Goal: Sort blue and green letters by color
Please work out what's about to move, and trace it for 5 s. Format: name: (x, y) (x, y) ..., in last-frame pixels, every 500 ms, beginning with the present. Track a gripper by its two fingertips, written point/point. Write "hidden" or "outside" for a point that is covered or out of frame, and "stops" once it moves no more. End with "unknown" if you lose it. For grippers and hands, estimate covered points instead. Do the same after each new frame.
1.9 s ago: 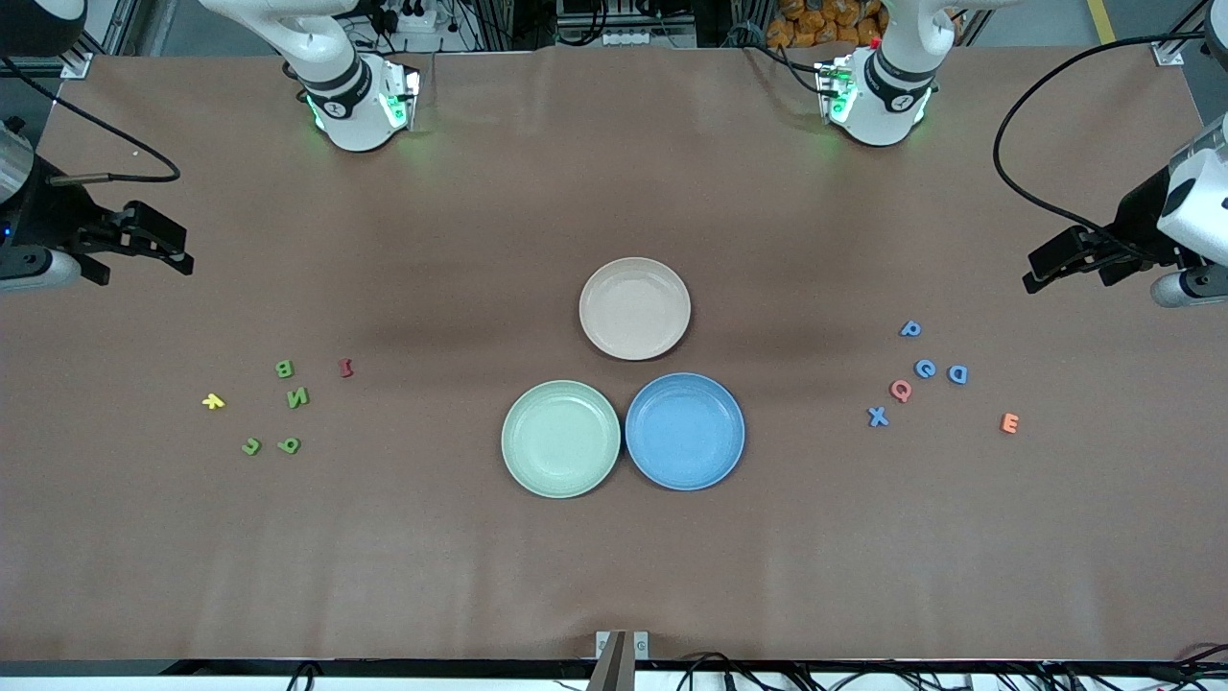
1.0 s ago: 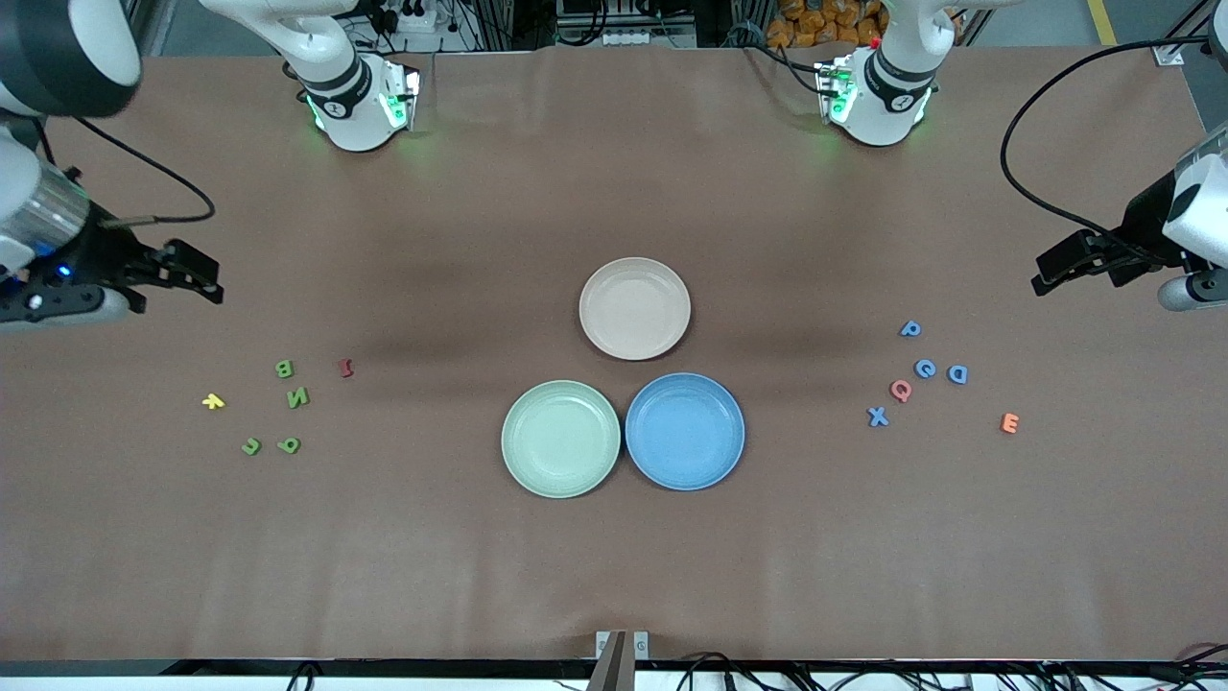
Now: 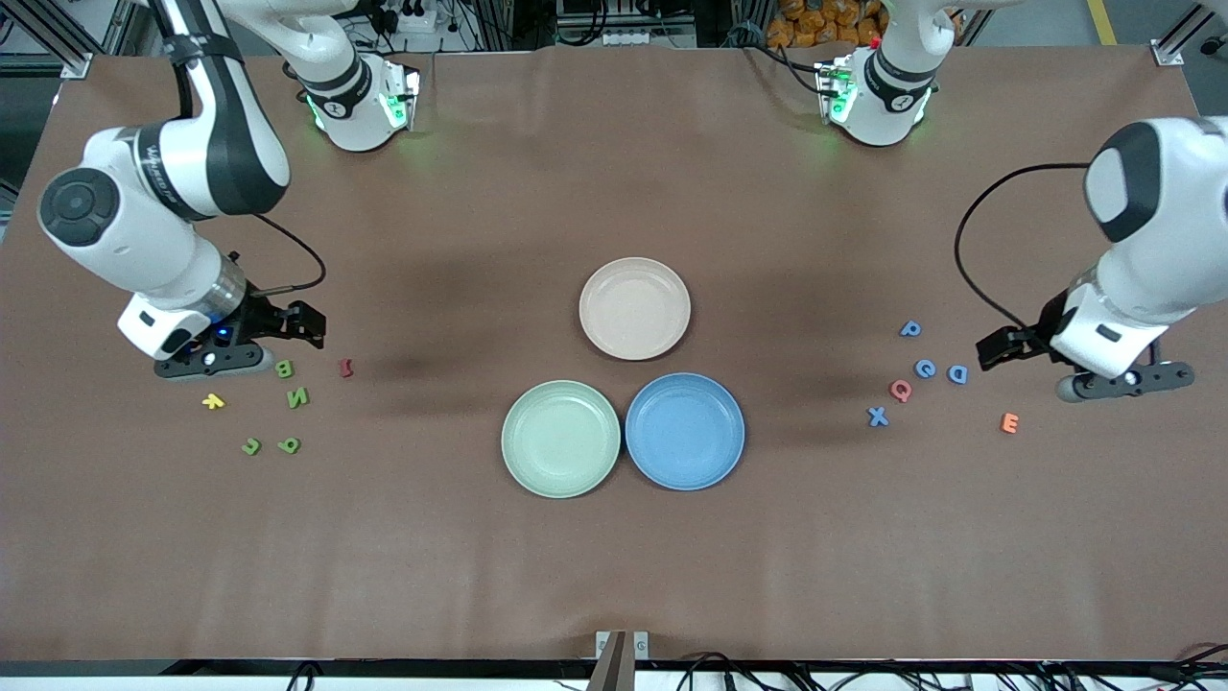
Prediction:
green letter N: (297, 397) (297, 397) (297, 397) (297, 397) (297, 397) (297, 397) (299, 397) (302, 396) (305, 395) (320, 405) (418, 403)
blue letter P: (911, 328) (911, 328) hidden hidden (911, 328) (911, 328) (911, 328) (911, 328) (911, 328) (890, 338) (831, 361)
robot's left gripper: (985, 366)/(1048, 357) (931, 374)/(986, 369) (910, 355)/(961, 350) (895, 353)/(944, 349) (889, 340)/(936, 335) (888, 333)/(934, 328) (888, 332)/(934, 326) (895, 334)/(924, 331) (901, 334)/(920, 332) (880, 343)/(900, 341) (821, 367)/(842, 365)
robot's right gripper: (258, 351)/(318, 343) (276, 357)/(332, 349) (266, 363)/(322, 360) (275, 379)/(326, 376) (273, 383)/(318, 377) (265, 390)/(306, 381) (275, 392)/(311, 384) (280, 396)/(314, 389) (290, 398)/(308, 394) (312, 405)/(329, 402) (408, 401)/(426, 404)

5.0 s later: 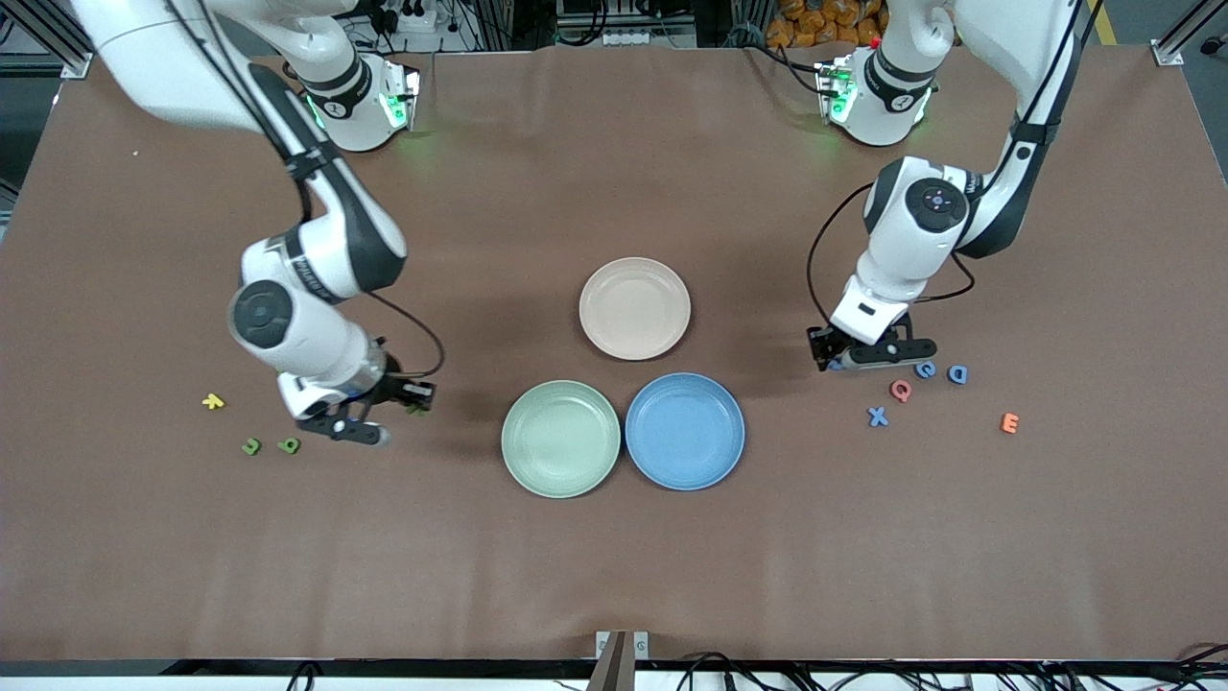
green letter N: (418, 403) (529, 386) (544, 409) (563, 427) (579, 434) stops
blue letter P: (831, 361) (743, 392) (715, 411) (701, 427) stops
robot's left gripper: (821, 367)/(842, 365) (737, 396)/(757, 392) (704, 427)/(724, 421) (696, 429)/(722, 422) (713, 433)/(762, 418) (815, 398)/(870, 395) (907, 392)/(964, 402) (963, 373)/(1019, 386) (947, 367)/(1001, 381) stops
robot's right gripper: (409, 401)/(427, 404) (517, 380)/(532, 388) (540, 413)/(554, 422) (532, 421)/(559, 438) (475, 423)/(518, 453) (326, 418)/(372, 449) (254, 422)/(301, 447) (203, 420)/(253, 439) (196, 418)/(247, 435) (211, 432)/(261, 443) (231, 440)/(280, 449)

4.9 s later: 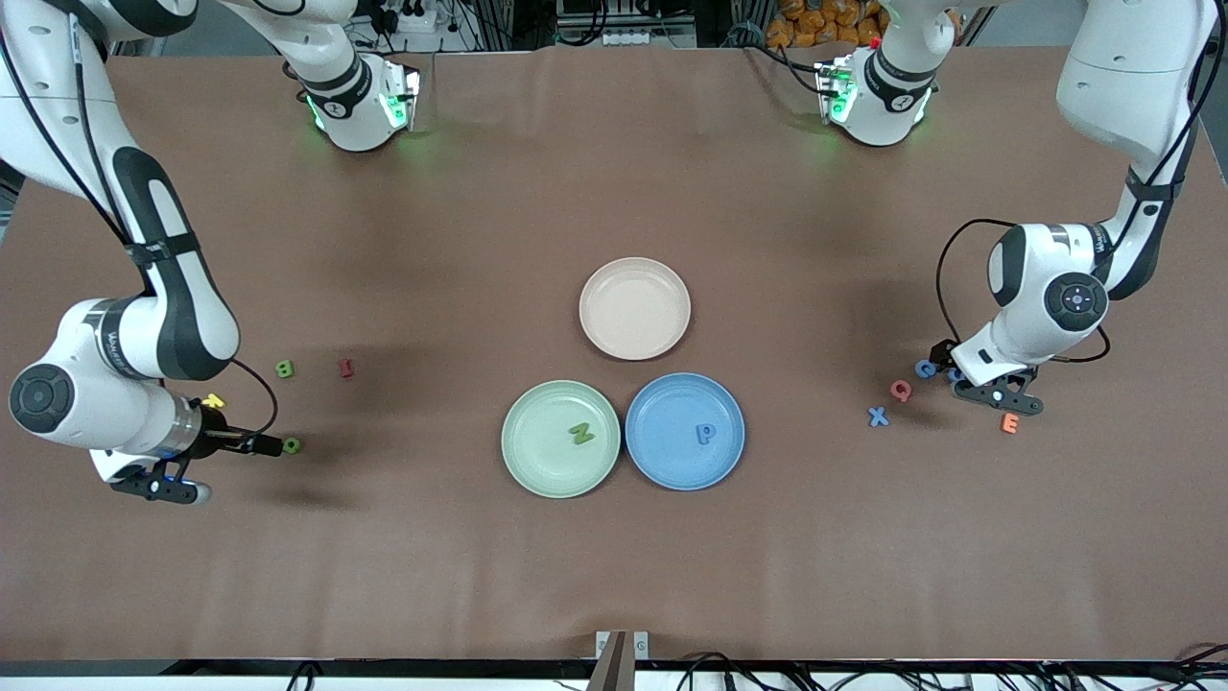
blue letter D: (957, 374) (955, 374) (954, 374) hidden hidden hidden hidden hidden hidden hidden (719, 424)
robot's left gripper: (941, 369)/(993, 381) (937, 370)/(987, 381) (946, 376)/(965, 380) (948, 378)/(966, 382) (902, 386)/(920, 389) (788, 389)/(807, 389) (728, 407)/(745, 405) (718, 412)/(736, 409) (706, 417)/(723, 413) (693, 423)/(733, 415) (709, 430)/(761, 419)
robot's right gripper: (228, 440)/(277, 449) (247, 446)/(298, 453) (251, 448)/(300, 454) (257, 447)/(304, 453) (265, 448)/(304, 452) (270, 446)/(307, 450) (270, 445)/(301, 449) (278, 446)/(297, 448) (297, 450)/(316, 453) (352, 453)/(371, 459) (449, 430)/(467, 438)

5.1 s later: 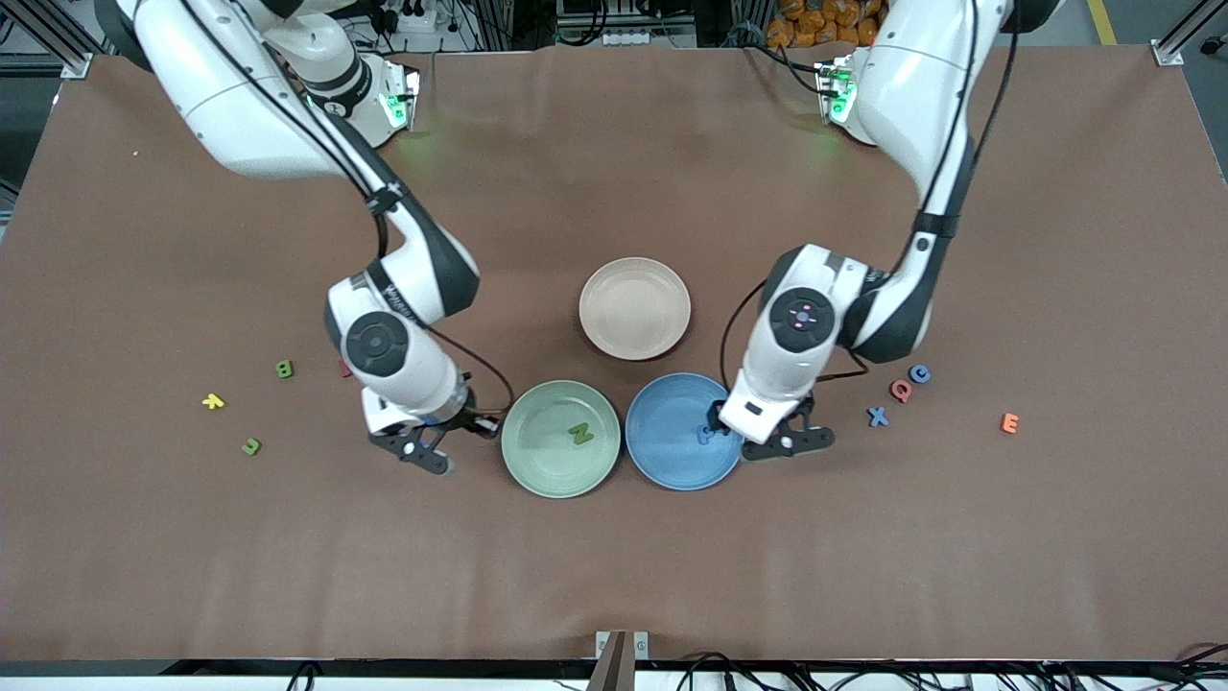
robot's left gripper: (726, 430)/(780, 420) (845, 426)/(901, 426) (869, 414)/(924, 418) (867, 413)/(922, 418) (862, 419)/(917, 423) (847, 427)/(899, 432) (843, 425)/(894, 429) (845, 418)/(895, 420) (847, 413)/(897, 415) (851, 414)/(901, 415) (857, 416)/(890, 417)
robot's right gripper: (469, 423)/(487, 431) (531, 406)/(549, 415) (551, 408)/(569, 418) (552, 404)/(575, 417) (515, 409)/(560, 433) (387, 417)/(437, 436) (288, 409)/(339, 416) (227, 417)/(278, 414) (222, 434)/(268, 426) (222, 443)/(264, 435) (228, 447)/(264, 441)

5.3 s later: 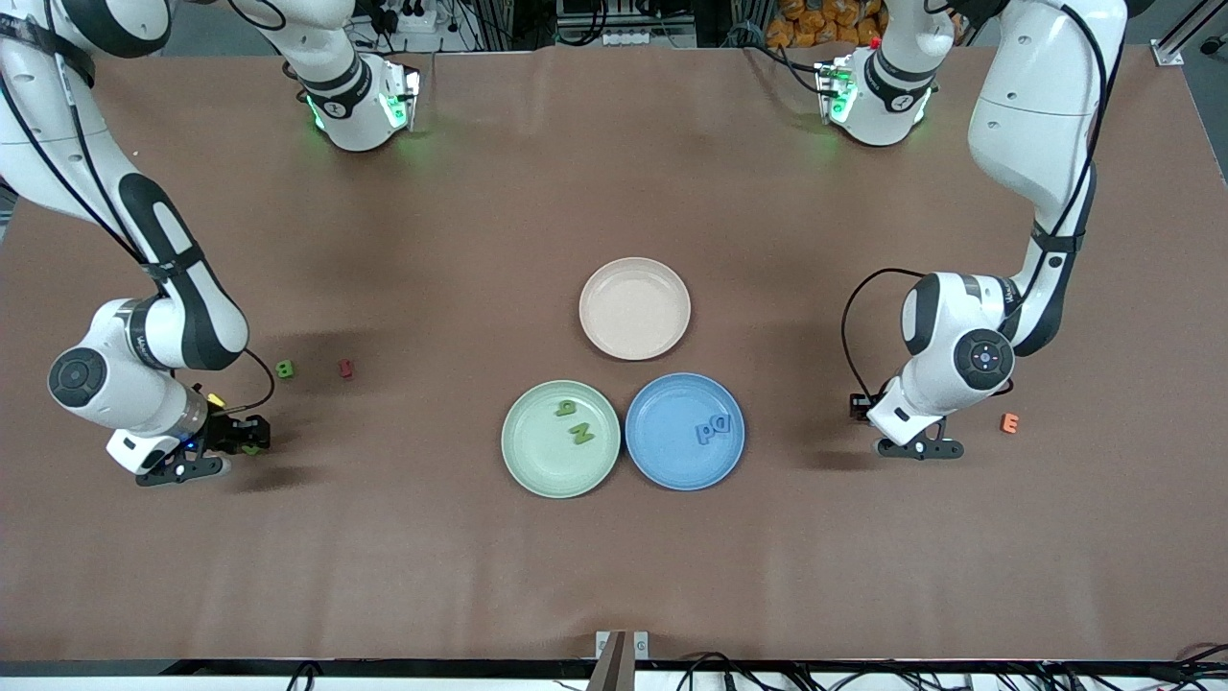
green letter U: (251, 447) (251, 448) (251, 449) hidden hidden hidden hidden hidden (545, 430) stops
robot's left gripper: (859, 416)/(886, 417) (862, 416)/(879, 417) (862, 417)/(877, 417) (835, 411)/(851, 411) (764, 394)/(780, 393) (728, 402)/(744, 399) (719, 419)/(735, 415) (712, 424)/(734, 418) (701, 428)/(752, 414) (791, 423)/(844, 416) (880, 408)/(934, 409)
robot's right gripper: (234, 448)/(265, 442) (242, 450)/(258, 447) (259, 454)/(275, 452) (319, 450)/(335, 450) (417, 433)/(434, 437) (498, 407)/(514, 413) (545, 404)/(560, 411) (547, 417)/(562, 424) (535, 423)/(560, 436) (502, 419)/(547, 445) (409, 387)/(463, 404)

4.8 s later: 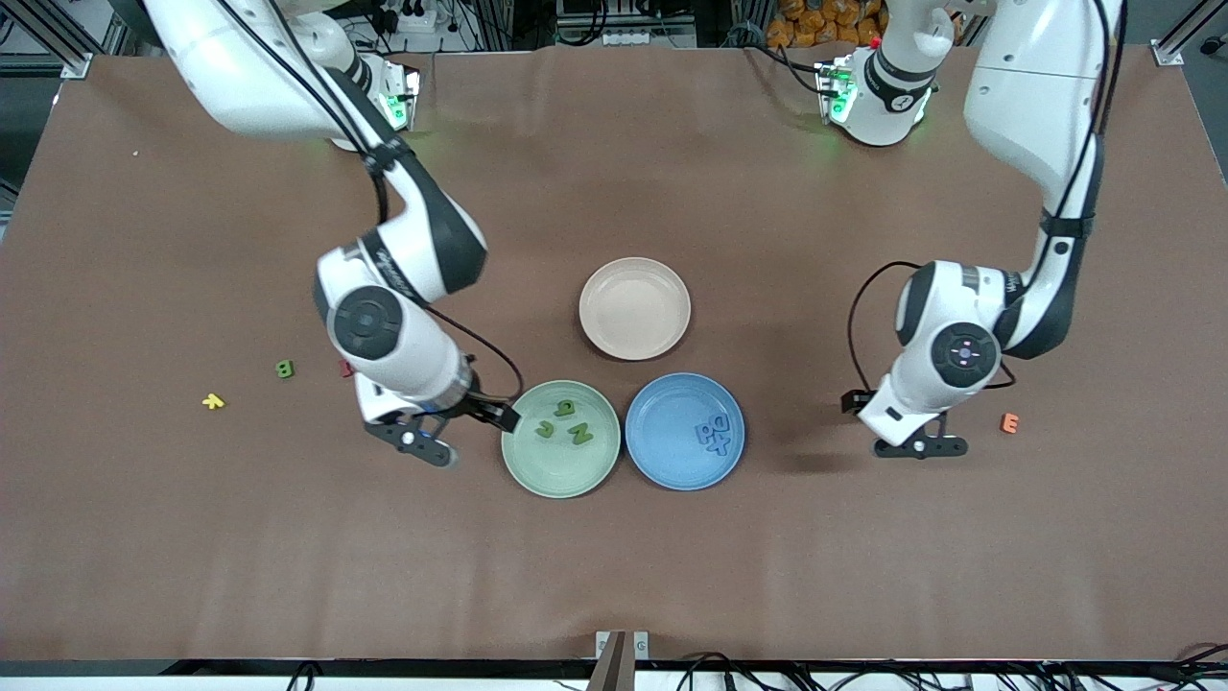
green letter B: (284, 369) hidden (284, 369) (284, 369) (284, 369) (284, 369) (284, 369) (284, 369) (284, 369) (301, 376) (355, 378)
red letter Q: hidden (900, 390) (900, 390) (900, 390) (900, 390) (887, 386) (878, 385) stops
robot's left gripper: (857, 411)/(911, 409) (898, 405)/(952, 409) (927, 407)/(981, 413) (918, 408)/(970, 415) (915, 404)/(967, 411) (901, 393)/(952, 398) (885, 390)/(936, 394) (889, 383)/(940, 387) (894, 376)/(945, 378) stops
robot's right gripper: (454, 400)/(504, 423) (353, 363)/(409, 371) (271, 343)/(329, 339) (231, 357)/(285, 345) (236, 372)/(286, 357) (252, 376)/(296, 361) (260, 379)/(298, 364) (267, 375)/(295, 364) (275, 373)/(289, 368) (292, 377)/(307, 373) (347, 378)/(361, 377)

